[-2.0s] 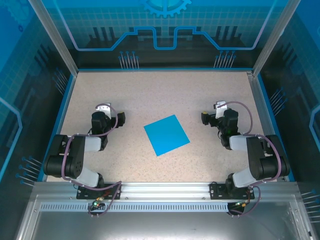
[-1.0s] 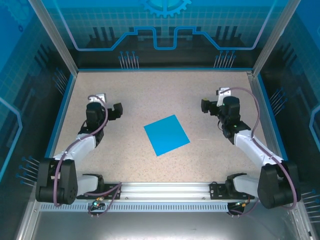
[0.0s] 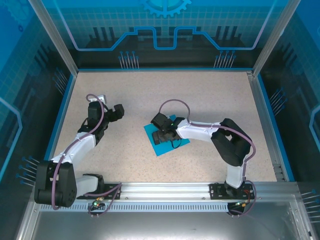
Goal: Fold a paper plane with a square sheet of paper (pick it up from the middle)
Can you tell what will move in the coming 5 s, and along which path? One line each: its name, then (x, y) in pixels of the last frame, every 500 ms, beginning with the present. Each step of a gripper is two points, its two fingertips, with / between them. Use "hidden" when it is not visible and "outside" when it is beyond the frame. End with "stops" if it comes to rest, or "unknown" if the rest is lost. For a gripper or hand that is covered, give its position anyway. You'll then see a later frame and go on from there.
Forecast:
blue square paper sheet: (166, 135) (175, 135) (182, 139) (182, 140) (182, 138) (182, 137) (182, 137) (182, 137) (179, 135) (170, 132) (162, 130)
robot's left gripper: (103, 111)/(119, 107) (104, 113)/(120, 108) (104, 113)/(120, 109) (104, 113)/(120, 109) (104, 115)/(120, 110) (104, 115)/(120, 110) (104, 115)/(120, 110) (104, 115)/(120, 110) (104, 115)/(120, 110) (107, 116)/(122, 111) (125, 120)/(138, 115)
robot's right gripper: (158, 139)/(175, 134) (164, 132)/(181, 132) (173, 138)/(190, 140) (159, 134)/(172, 132) (159, 126)/(173, 126) (170, 131)/(187, 130) (172, 137)/(188, 135) (172, 137)/(188, 136) (173, 137)/(188, 136) (176, 135)/(183, 135) (159, 128)/(163, 130)

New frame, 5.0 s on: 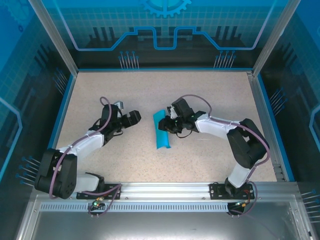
blue square paper sheet: (162, 130) (166, 132) (169, 135) stops
robot's left gripper: (126, 120)/(138, 115) (133, 129)/(144, 124) (135, 128)/(146, 124) (149, 129)/(152, 127) (163, 124)/(163, 123) (165, 125)/(165, 125) (165, 127)/(165, 127) (165, 127)/(165, 127) (164, 127)/(165, 127) (163, 122)/(165, 121) (160, 126)/(162, 125)
robot's right gripper: (159, 128)/(162, 129) (163, 132)/(168, 133) (167, 133)/(176, 135) (169, 133)/(178, 135) (168, 134)/(178, 135) (168, 134)/(178, 135) (167, 134)/(177, 135) (169, 132)/(178, 135) (171, 135)/(177, 137) stops

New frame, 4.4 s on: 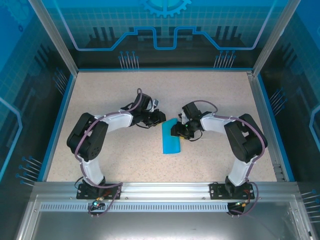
robot's left gripper: (164, 122)/(166, 121) (160, 126)/(162, 125) (158, 125)/(160, 124) (155, 123)/(156, 123) (156, 124)/(157, 123) (161, 127)/(161, 127) (163, 127)/(163, 127) (163, 128)/(164, 127) (164, 129)/(164, 129) (165, 130)/(165, 130) (164, 132)/(164, 131)

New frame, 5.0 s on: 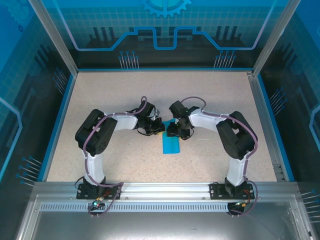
robot's right gripper: (170, 137)/(178, 138) (171, 130)/(180, 131) (169, 135)/(171, 135) (172, 136)/(174, 136) (179, 137)/(181, 137) (172, 128)/(173, 128) (172, 131)/(173, 132) (181, 127)/(182, 127) (170, 125)/(171, 125) (174, 125)/(175, 125) (176, 118)/(177, 118)

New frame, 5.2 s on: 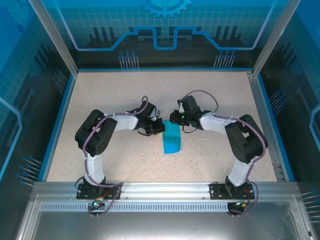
robot's right gripper: (171, 119)/(172, 119) (174, 122)/(175, 122) (180, 118)/(180, 119) (175, 138)/(176, 138) (175, 141)/(176, 141) (176, 144)/(177, 144) (179, 151)/(180, 151) (180, 151)/(181, 151) (172, 141)/(173, 141) (177, 150)/(177, 150) (182, 150)/(182, 150)

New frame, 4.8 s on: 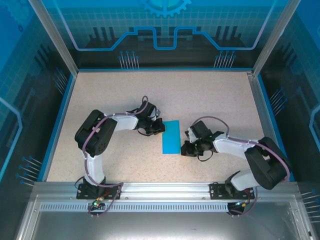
blue square paper sheet: (171, 137) (170, 137) (163, 135) (157, 134) stops
robot's left gripper: (164, 132)/(164, 132) (160, 126)/(164, 124) (151, 132)/(156, 130) (146, 136)/(149, 135) (151, 137)/(152, 137) (161, 143)/(161, 143) (161, 145)/(161, 145) stops
robot's right gripper: (181, 154)/(182, 154) (181, 149)/(183, 149) (171, 151)/(172, 151) (159, 143)/(160, 143) (160, 135)/(160, 135) (161, 137)/(162, 137) (161, 137)/(161, 138) (161, 138)/(162, 138) (161, 138)/(162, 138) (162, 136)/(162, 136) (163, 131)/(163, 131)

